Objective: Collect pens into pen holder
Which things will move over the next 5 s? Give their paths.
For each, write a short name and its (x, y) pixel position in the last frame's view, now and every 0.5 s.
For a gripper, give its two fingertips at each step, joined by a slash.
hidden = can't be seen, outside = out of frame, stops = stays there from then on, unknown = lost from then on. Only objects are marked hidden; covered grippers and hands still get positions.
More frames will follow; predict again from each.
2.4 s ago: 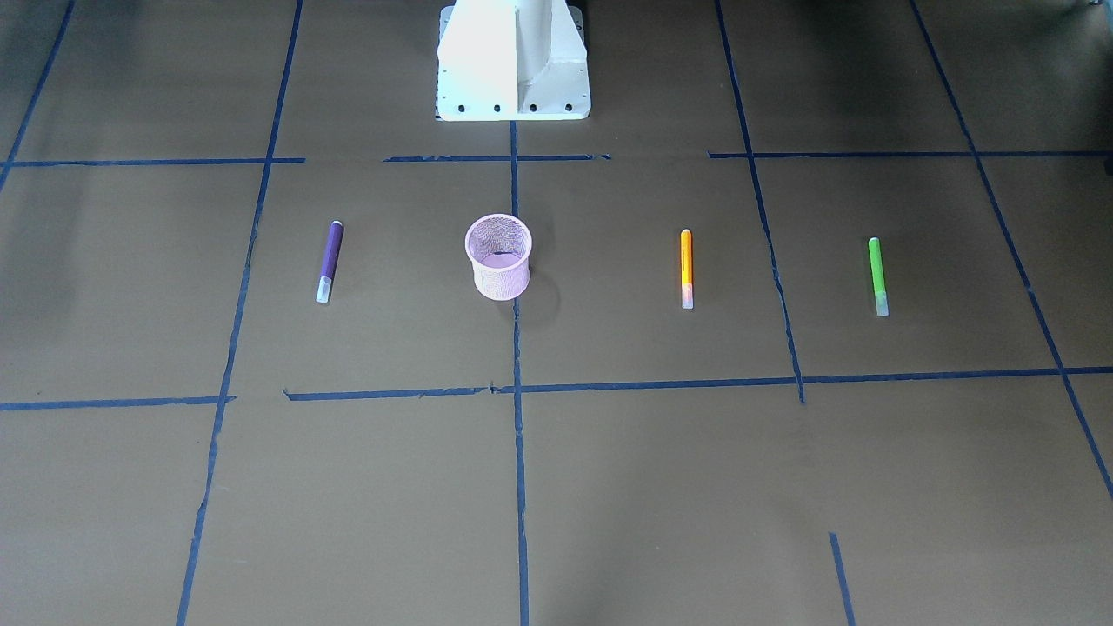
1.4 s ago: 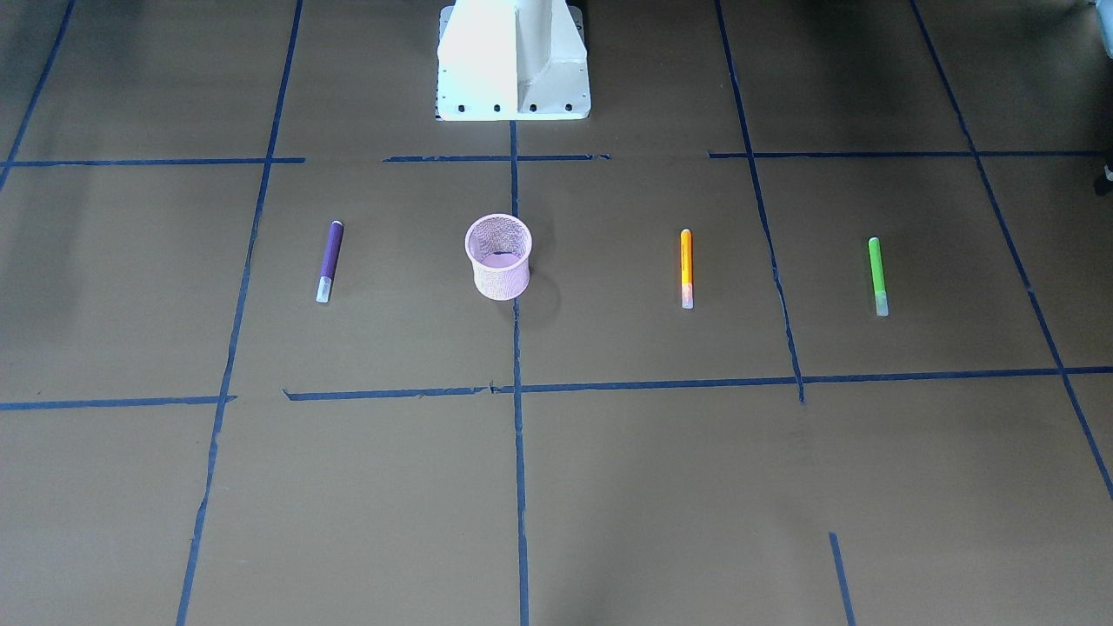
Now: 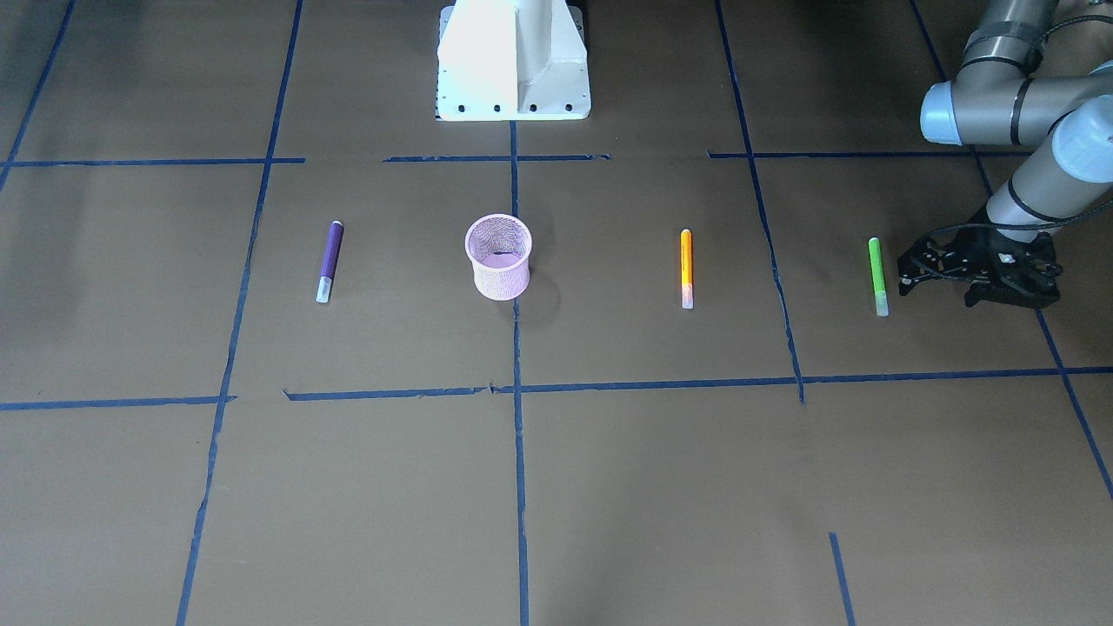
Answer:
green pen: (878, 277) (878, 277) (878, 277) (878, 277) (878, 277) (877, 278) (859, 266) (838, 253) (730, 232) (602, 209) (536, 217)
robot's left gripper: (964, 303)/(903, 293) (920, 302)/(863, 293) (908, 300)/(858, 292) (899, 299)/(859, 293) (885, 298)/(865, 295) (882, 302)/(871, 300) (870, 300)/(858, 297) (840, 272)/(826, 268) (729, 241)/(714, 234) (594, 223)/(580, 217) (509, 244)/(495, 239)

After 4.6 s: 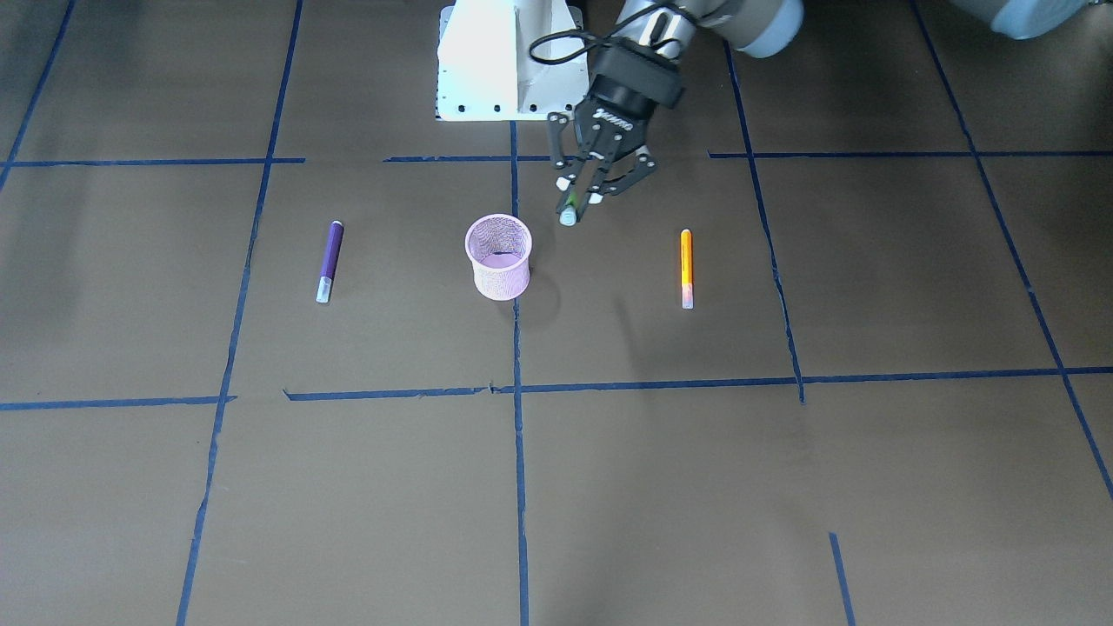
green pen: (572, 203) (524, 221) (495, 236) (507, 247) (502, 254) stops
robot's left gripper: (570, 225)/(557, 219) (500, 250)/(487, 246) (493, 253)/(478, 249) (517, 245)/(452, 225) (523, 221)/(455, 199) (593, 218)/(529, 205) (665, 220)/(599, 216) (695, 220)/(629, 217) stops

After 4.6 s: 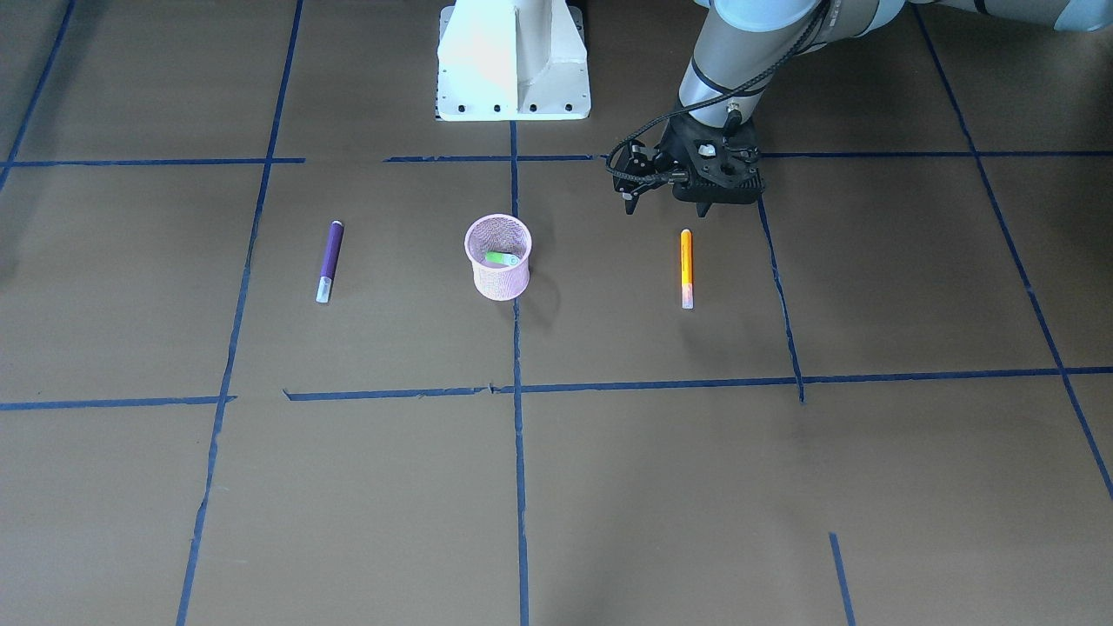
robot's right gripper: outside outside outside outside outside outside outside outside outside (53, 314)/(39, 323) (264, 298)/(250, 307)

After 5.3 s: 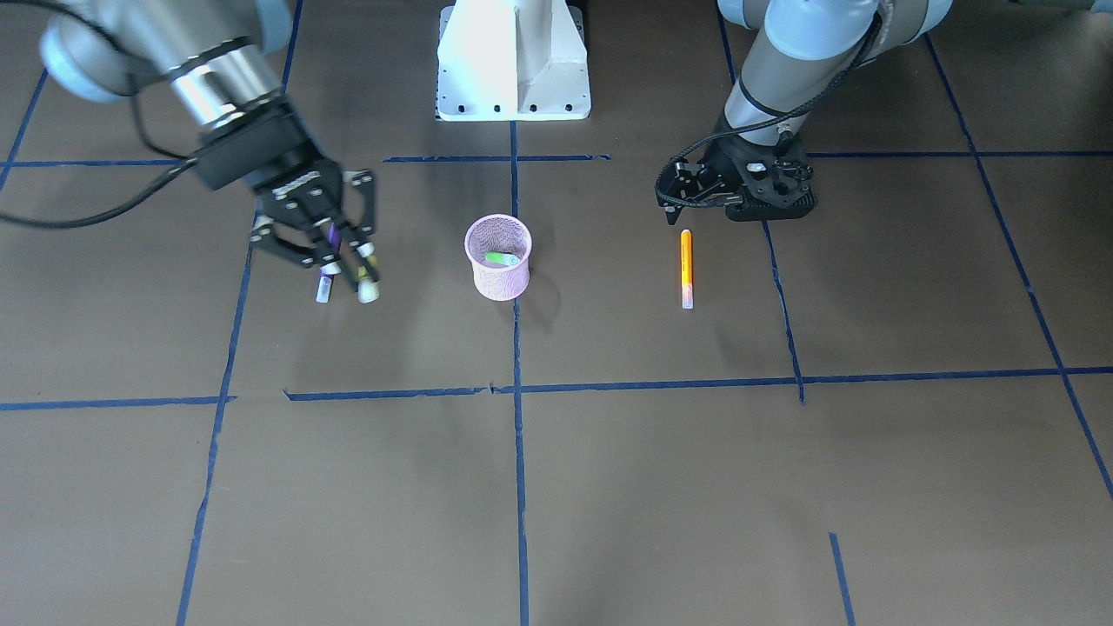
yellow pen: (364, 273) (429, 254) (494, 234) (493, 239) (489, 246) stops
robot's left gripper: (735, 219)/(671, 222) (741, 220)/(678, 224) (741, 221)/(678, 226) (740, 222)/(677, 227) (738, 221)/(674, 226) (736, 223)/(673, 227) (725, 237)/(662, 241) (716, 276)/(660, 277) (717, 289)/(666, 285) (710, 290)/(666, 286) (707, 292)/(673, 290)
robot's right gripper: (376, 278)/(362, 286) (480, 251)/(468, 257) (511, 241)/(499, 246) (513, 233)/(500, 238) (526, 225)/(468, 247) (490, 246)/(423, 267) (414, 257)/(342, 269) (353, 253)/(280, 266) stops

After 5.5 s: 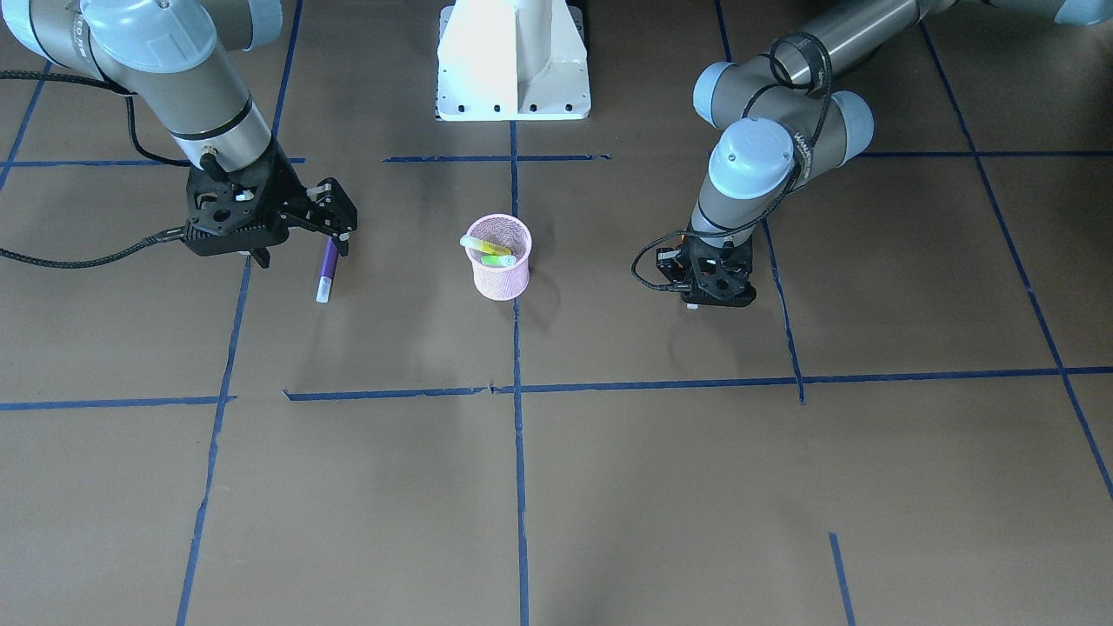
orange pen: (690, 270) (680, 264) (640, 243) (598, 221) (546, 210) (506, 215) (482, 231) (485, 242) stops
robot's left gripper: (698, 293)/(683, 292) (687, 289)/(676, 288) (650, 277)/(638, 275) (599, 246)/(586, 242) (543, 223)/(531, 218) (496, 237)/(484, 233) (486, 247)/(473, 243) (484, 263)/(472, 258) (494, 276)/(473, 269) (511, 271)/(451, 249) (539, 272)/(473, 248)

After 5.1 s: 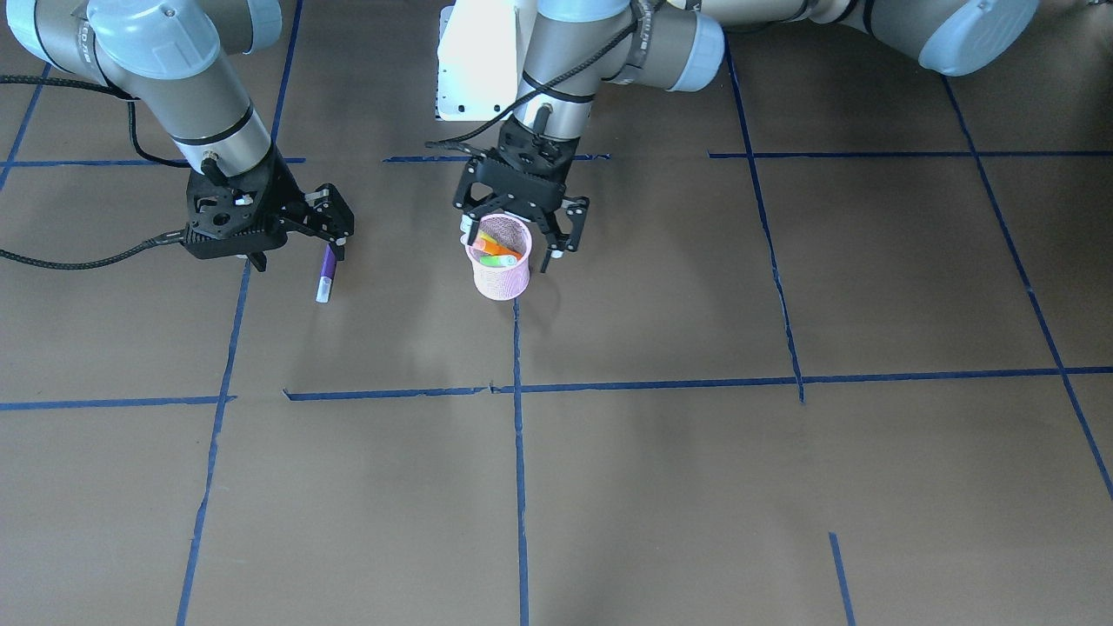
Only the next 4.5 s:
robot's left gripper: (559, 271)/(492, 248) (642, 253)/(574, 241) (674, 251)/(606, 242) stops
robot's right gripper: (343, 255)/(271, 267) (366, 252)/(297, 256) (370, 262)/(307, 260) (349, 274)/(296, 270) (349, 276)/(307, 273) (345, 275)/(317, 273) (340, 274)/(318, 273) (335, 275)/(323, 275) (341, 270)/(328, 270) (343, 255)/(329, 256)

